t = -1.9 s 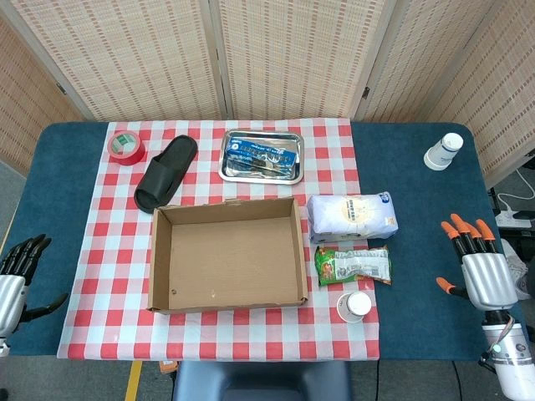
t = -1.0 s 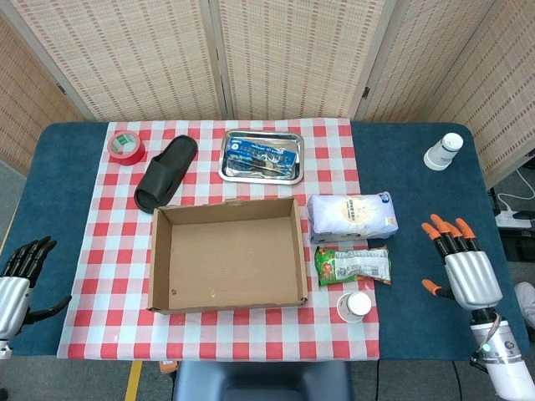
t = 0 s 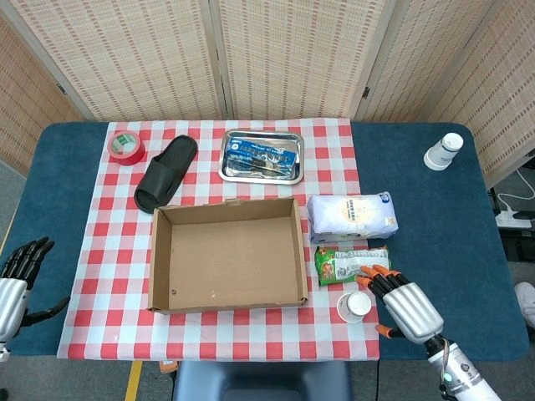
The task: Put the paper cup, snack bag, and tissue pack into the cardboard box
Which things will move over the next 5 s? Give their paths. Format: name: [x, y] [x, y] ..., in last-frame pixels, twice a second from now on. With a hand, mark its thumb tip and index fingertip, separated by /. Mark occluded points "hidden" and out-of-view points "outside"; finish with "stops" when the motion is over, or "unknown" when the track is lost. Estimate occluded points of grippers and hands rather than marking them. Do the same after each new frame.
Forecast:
white paper cup: [354, 307] [354, 307] [354, 307] [354, 307] [355, 306] [361, 302] [368, 293] [360, 261] [289, 241] [263, 245] [247, 247]
right robot hand: [376, 327]/[357, 280] [363, 324]/[344, 283] [353, 324]/[336, 287] [351, 322]/[341, 297] [352, 320]/[344, 299] [352, 315]/[350, 299] [356, 305]/[358, 293] [349, 277]/[351, 265] [280, 256]/[281, 245] [270, 263]/[250, 227] [292, 263]/[257, 210]

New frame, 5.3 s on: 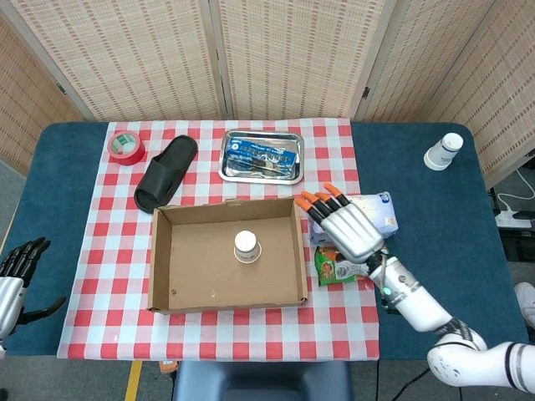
green snack bag: [353, 266] [353, 266] [353, 266] [353, 266] [353, 266] [353, 266] [354, 266] [357, 269] [357, 268] [339, 252] [294, 223]
right robot hand: [336, 257]/[295, 200] [377, 280]/[359, 232] [370, 288]/[356, 249] [366, 288]/[351, 250] [364, 288]/[349, 253] [361, 288]/[348, 254] [358, 286]/[348, 256] [360, 282]/[353, 260] [364, 278]/[358, 258] [348, 263]/[341, 241] [304, 236]/[296, 213]

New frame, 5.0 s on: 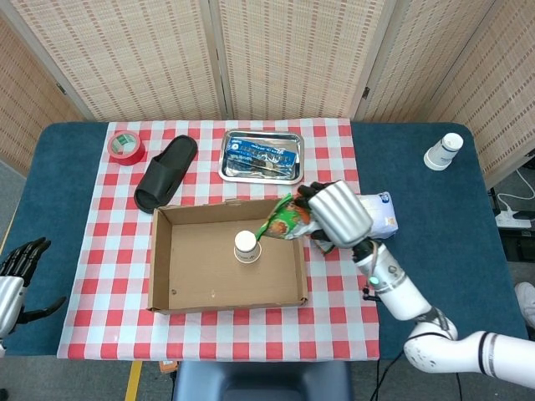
green snack bag: [298, 222] [240, 237] [249, 279] stops
pale lavender tissue pack: [352, 217] [352, 217] [352, 217] [352, 217] [352, 217] [352, 217] [352, 217] [352, 217] [352, 218] [351, 207] [350, 188]
left robot hand: [66, 297]/[50, 241] [73, 285]/[59, 227] [85, 272]/[70, 213] [83, 280]/[69, 223] [76, 283]/[60, 227] [73, 284]/[55, 228] [69, 284]/[51, 228] [68, 284]/[49, 228] stops
right robot hand: [308, 236]/[299, 212] [251, 247]/[242, 225] [254, 256]/[223, 203] [298, 243]/[272, 187] [345, 234]/[325, 176] [360, 237]/[339, 181] [370, 234]/[351, 180] [366, 234]/[350, 184] [363, 235]/[348, 193] [363, 226]/[349, 187] [364, 209]/[352, 168]

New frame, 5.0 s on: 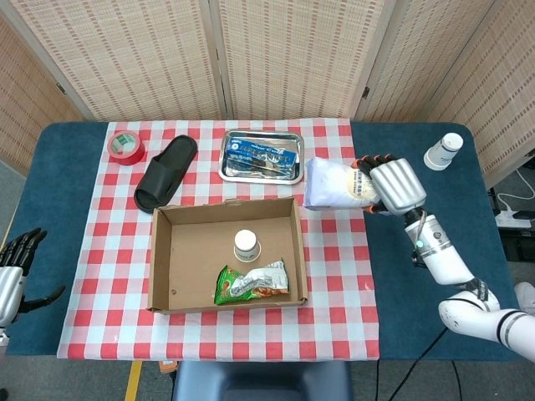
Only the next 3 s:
white paper cup: [247, 246] [247, 246] hidden [244, 225] stops
pale lavender tissue pack: [349, 186] [272, 206] [238, 254] [245, 260] [249, 255] stops
right robot hand: [364, 208]/[352, 166] [296, 229]/[276, 181] [265, 268]/[240, 223] [266, 273]/[235, 219] [322, 256]/[302, 195] [433, 255]/[432, 194] [487, 272]/[496, 212]

